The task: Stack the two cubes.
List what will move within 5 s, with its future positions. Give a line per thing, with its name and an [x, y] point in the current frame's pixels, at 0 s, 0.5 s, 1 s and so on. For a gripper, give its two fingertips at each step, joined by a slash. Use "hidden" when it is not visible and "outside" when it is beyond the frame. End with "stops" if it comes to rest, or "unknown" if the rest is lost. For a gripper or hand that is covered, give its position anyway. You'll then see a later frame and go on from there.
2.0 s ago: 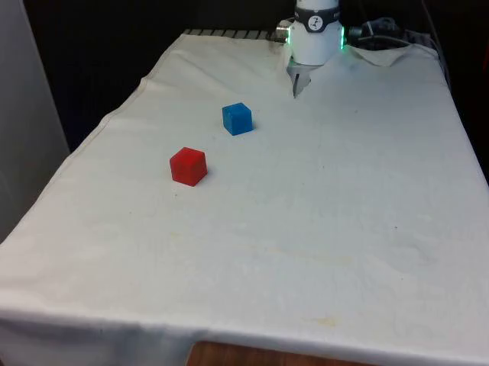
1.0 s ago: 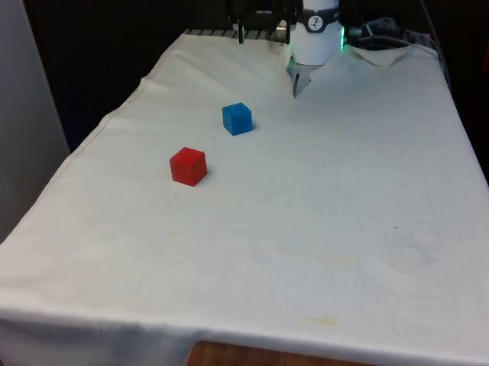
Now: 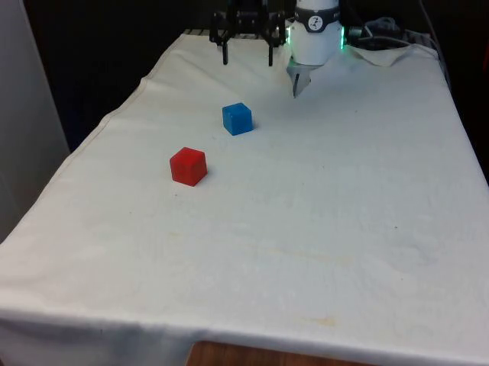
black robot gripper: [225, 64]/[270, 66] [222, 76]/[267, 77] [222, 85]/[266, 86] [222, 94]/[264, 94] [219, 102]/[261, 100] [218, 108]/[258, 106] [217, 110]/[258, 108] [219, 111]/[259, 107] [222, 112]/[261, 106] [221, 117]/[259, 108] [216, 123]/[255, 112]

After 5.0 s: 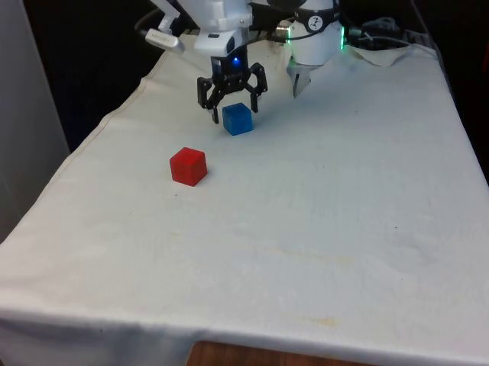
blue cube: [237, 119] [237, 119] [237, 119] [237, 119] [237, 117] [238, 104] [237, 96] [236, 95] [228, 100] [221, 115] [215, 129]
black robot gripper: [216, 123]/[255, 112] [217, 124]/[256, 113] [218, 125]/[256, 114] [224, 127]/[251, 118] [226, 125]/[249, 117] [227, 113]/[251, 103] [224, 105]/[250, 95] [223, 105]/[249, 95] [215, 110]/[242, 100] [208, 124]/[236, 115] [201, 139]/[229, 129]

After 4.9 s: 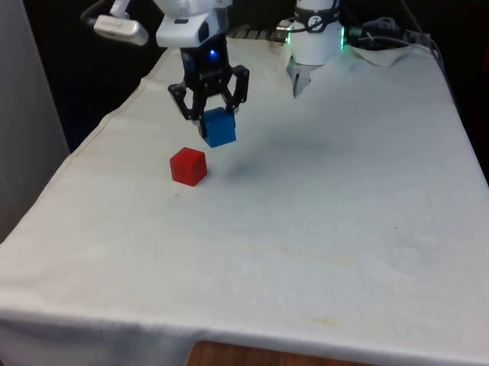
blue cube: [218, 127] [202, 134] [191, 139] [188, 142] [185, 145] stops
black robot gripper: [204, 137]/[232, 127] [188, 144]/[217, 134] [177, 148]/[207, 137] [173, 149]/[206, 138] [168, 151]/[205, 138] [165, 145]/[207, 132] [162, 135]/[211, 121] [162, 123]/[214, 110] [165, 113]/[219, 101] [173, 108]/[225, 95] [184, 98]/[236, 88]

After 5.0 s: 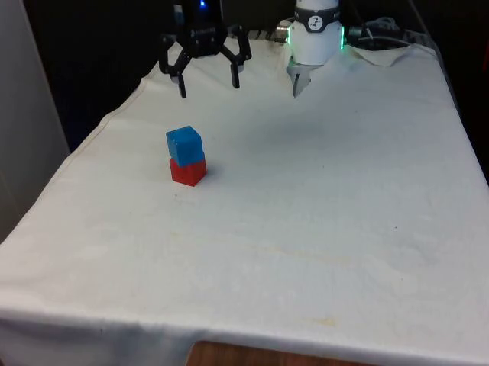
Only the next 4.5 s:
black robot gripper: [184, 98]/[236, 88] [195, 91]/[247, 83] [208, 81]/[259, 73] [221, 70]/[271, 63] [234, 59]/[283, 53] [246, 48]/[293, 43] [260, 41]/[304, 37] [268, 40]/[312, 36] [274, 43]/[319, 39] [280, 46]/[325, 41]

